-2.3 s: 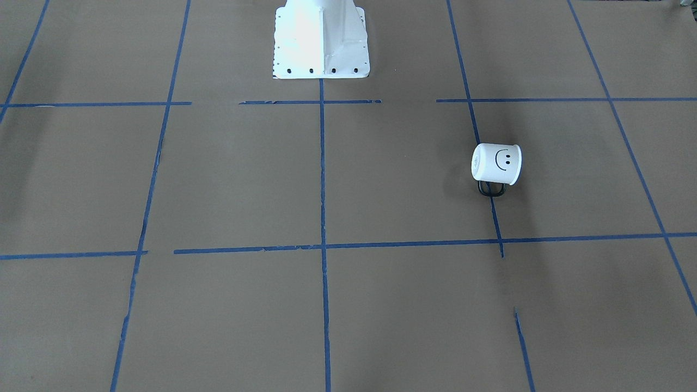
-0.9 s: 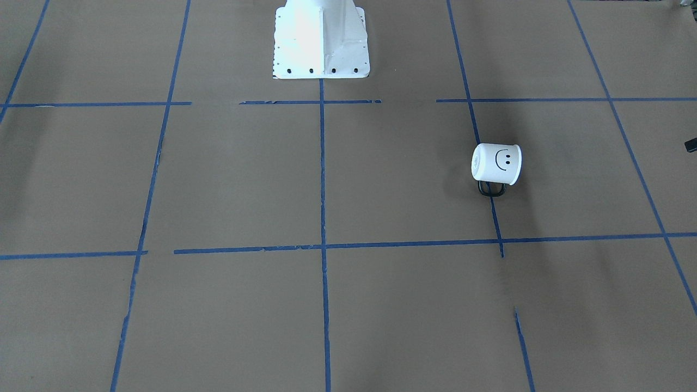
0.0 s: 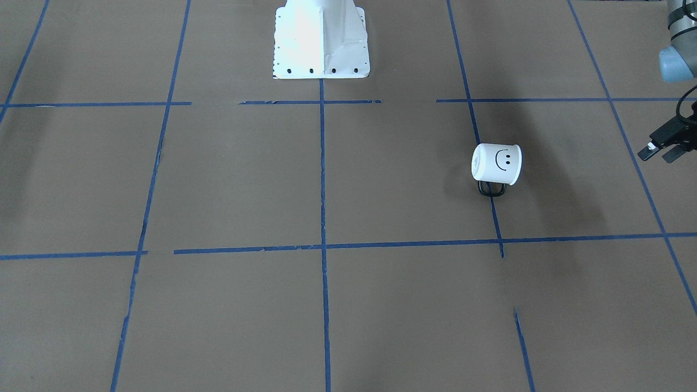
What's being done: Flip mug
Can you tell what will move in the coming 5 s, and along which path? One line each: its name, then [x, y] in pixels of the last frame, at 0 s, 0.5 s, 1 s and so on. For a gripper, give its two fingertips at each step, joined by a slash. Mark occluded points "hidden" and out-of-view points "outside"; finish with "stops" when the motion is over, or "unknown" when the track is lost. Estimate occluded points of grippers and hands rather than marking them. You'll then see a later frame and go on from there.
white smiley mug with black handle: [497, 166] [497, 166] [497, 166] [497, 166] [497, 166] [497, 166] [497, 166] [496, 165] [495, 162] [493, 159] [484, 158]
robot's left gripper: [665, 161]/[642, 159] [606, 162]/[591, 158] [573, 174]/[562, 163] [542, 173]/[532, 159] [533, 166]/[529, 152] [520, 170]/[517, 159] [511, 171]/[508, 162] [503, 163]/[500, 152] [502, 157]/[500, 145] [497, 153]/[496, 148] [493, 146]/[493, 145]

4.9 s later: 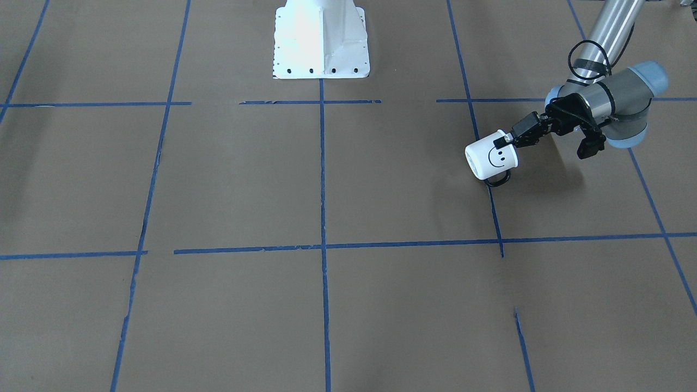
white smiley mug with black handle: [491, 157] [456, 164] [421, 170] [387, 176] [365, 176] [343, 176] [326, 176] stops
robot's left gripper: [494, 148]/[494, 147] [492, 141]/[492, 140] [451, 160]/[450, 160] [374, 178]/[372, 179] [329, 181]/[327, 183] [320, 188]/[318, 190] [310, 187]/[307, 189] [309, 186]/[307, 188] [310, 184]/[305, 188] [317, 177]/[299, 190] [330, 155]/[296, 179]

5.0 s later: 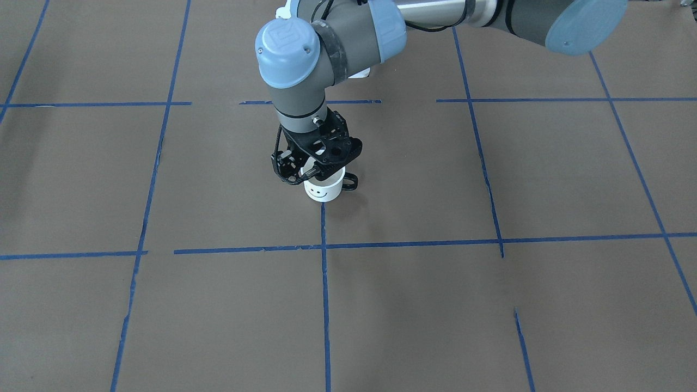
robot's left gripper: [334, 154]/[299, 179] [438, 155]/[396, 176] [673, 193]/[619, 209] outside outside outside outside outside outside outside outside

